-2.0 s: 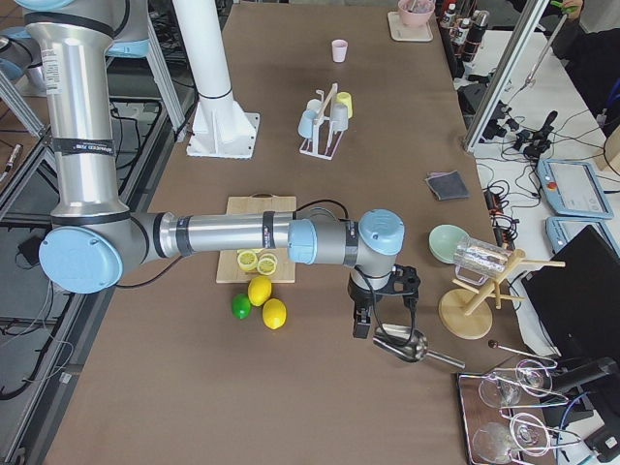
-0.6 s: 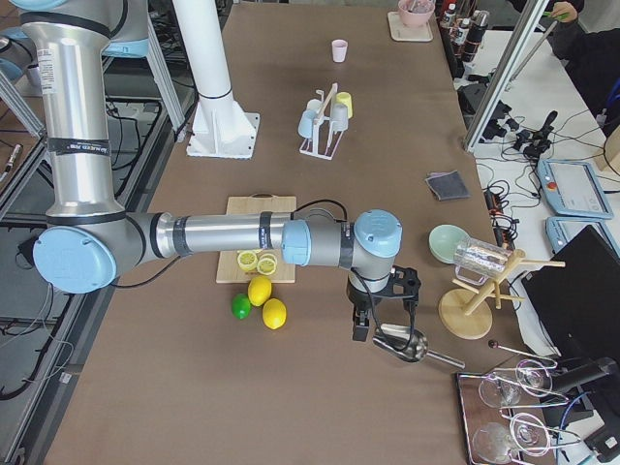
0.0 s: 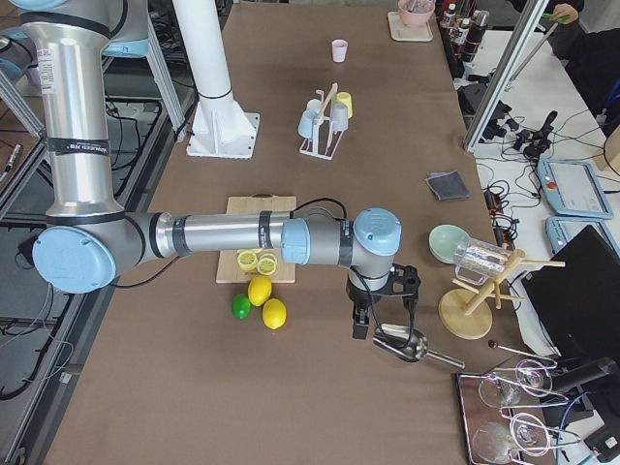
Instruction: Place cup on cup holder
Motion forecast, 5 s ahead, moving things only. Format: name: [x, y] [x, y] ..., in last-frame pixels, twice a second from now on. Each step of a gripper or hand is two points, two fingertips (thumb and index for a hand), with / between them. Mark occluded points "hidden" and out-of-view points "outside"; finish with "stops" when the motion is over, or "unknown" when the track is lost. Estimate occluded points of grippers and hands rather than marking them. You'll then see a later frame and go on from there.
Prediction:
green-handled grabber tool: [533, 51] [536, 66] [540, 80] [540, 92] [536, 102] [534, 108] stops
human hand: [556, 13]/[554, 19] [548, 28]/[545, 33] [541, 43]/[536, 46] [536, 54]/[531, 57] [535, 62]/[530, 64] [535, 68]/[528, 68] [535, 72]/[527, 69] outside outside outside outside
robot's left gripper: outside outside outside outside outside outside/[343, 0] outside/[345, 2] outside/[353, 6] [361, 2]/[356, 10] [360, 3]/[357, 11] [355, 11]/[350, 23]
robot's right gripper: [360, 299]/[358, 333] [359, 299]/[357, 333] [359, 298]/[357, 333] [359, 299]/[357, 333] [359, 299]/[357, 333] [359, 299]/[356, 333] [359, 299]/[357, 333] [364, 289]/[363, 323] [384, 246]/[384, 277] [386, 213]/[386, 240] [388, 202]/[394, 227]

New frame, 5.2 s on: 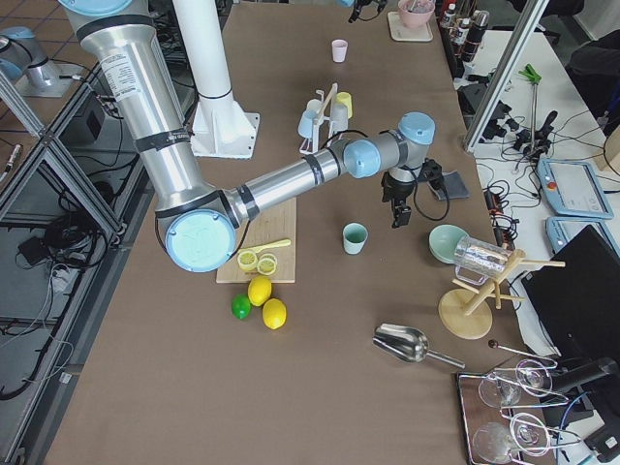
robot's left gripper: [354, 10]/[349, 22] [354, 7]/[350, 20] [356, 23]/[348, 30] [350, 39]/[341, 45] [350, 42]/[339, 49] [353, 40]/[341, 48] [348, 45]/[337, 52] [345, 47]/[334, 53] [344, 45]/[334, 51] [343, 41]/[335, 46] [353, 40]/[345, 45]
robot's right gripper: [385, 203]/[395, 226] [380, 205]/[393, 227] [385, 212]/[397, 233] [380, 214]/[393, 235] [369, 220]/[382, 241] [363, 223]/[376, 244] [358, 227]/[372, 246] [354, 226]/[368, 246] [352, 229]/[366, 248] [345, 233]/[359, 253] [343, 234]/[356, 254]

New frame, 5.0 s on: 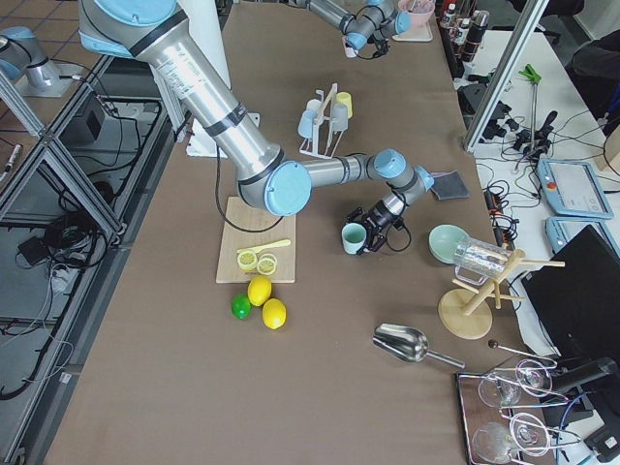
pink cup: [350, 46] [352, 50] [350, 53] [345, 54] [337, 52] [330, 57] [323, 64] [317, 71] [317, 75] [318, 79] [319, 81]
mint green cup: [354, 238] [354, 238] [361, 228] [372, 210] [383, 186] [392, 166] [401, 146] [409, 127] [395, 116] [381, 106] [368, 106]
robot's left gripper: [354, 41]/[345, 46] [356, 46]/[347, 50] [353, 49]/[343, 54] [348, 53]/[337, 57] [342, 51]/[330, 54] [328, 59]/[318, 63] [321, 67]/[312, 72] [320, 72]/[311, 76] [321, 78]/[311, 83] stops
robot's right gripper: [343, 234]/[356, 254] [343, 235]/[357, 254] [350, 232]/[360, 247] [362, 213]/[373, 228] [377, 189]/[389, 202] [390, 163]/[402, 177] [402, 148]/[415, 162] [412, 119]/[425, 133] [401, 102]/[414, 113] [379, 100]/[392, 110] [369, 98]/[383, 108]

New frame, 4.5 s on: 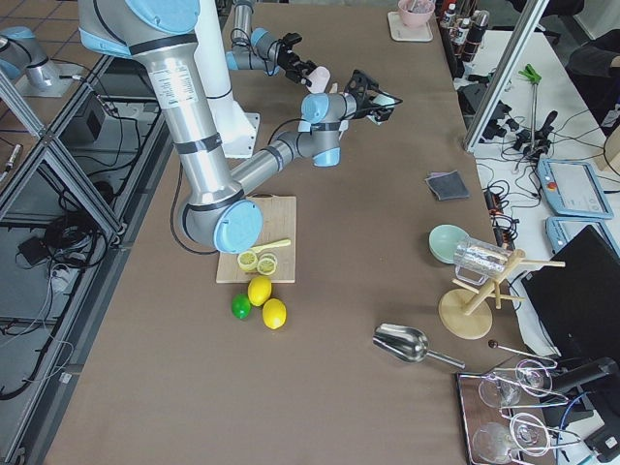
pink cup: [318, 79] [319, 81] [319, 83] [318, 89] [317, 97] [317, 97] [317, 97] [317, 97] hidden hidden hidden
mint green cup: [382, 106] [369, 106] [356, 106] [347, 106] [343, 106] [339, 108] [336, 113] [334, 125] stops
robot's left gripper: [321, 81]/[311, 86] [322, 81]/[312, 86] [322, 83]/[313, 88] [322, 83]/[312, 89] [323, 81]/[309, 89] [325, 68]/[311, 75] [321, 57]/[307, 63] [325, 65]/[314, 70] [346, 46]/[342, 53] [350, 19]/[353, 25] [353, 4]/[358, 12]
robot's right gripper: [379, 100]/[392, 110] [370, 98]/[383, 109] [352, 95]/[365, 106] [346, 97]/[358, 108] [340, 99]/[352, 110] [336, 101]/[348, 111] [334, 100]/[347, 111] [334, 100]/[348, 111] [334, 94]/[352, 108] [349, 76]/[367, 90] [372, 89]/[387, 104]

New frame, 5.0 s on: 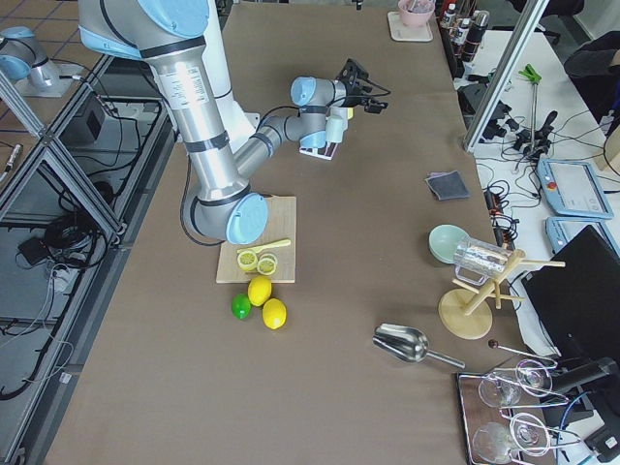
robot's left gripper: [354, 3]/[358, 11] outside/[358, 6] outside/[348, 3] outside stops
robot's right gripper: [373, 92]/[387, 106] [377, 118]/[386, 134] [382, 163]/[384, 181] [355, 205]/[353, 222] [347, 239]/[349, 264] [332, 304]/[333, 338] [333, 308]/[334, 343] [342, 297]/[341, 331] [341, 297]/[341, 332] [343, 295]/[343, 329] [345, 281]/[345, 315]

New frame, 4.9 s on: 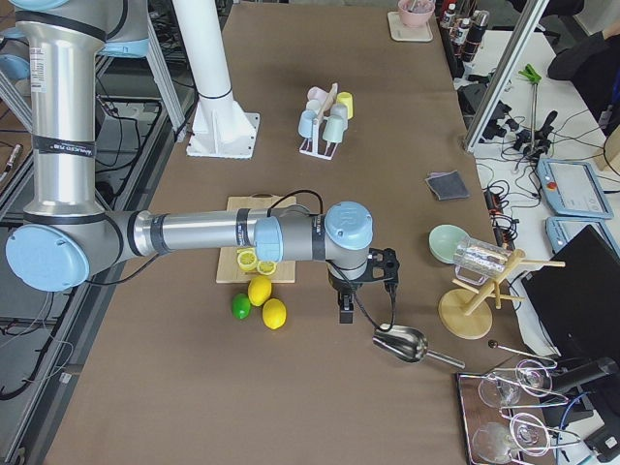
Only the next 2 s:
robot's right gripper: [345, 282]/[346, 317] [344, 278]/[344, 312] [338, 286]/[337, 320] [334, 298]/[331, 332] [335, 297]/[332, 331]

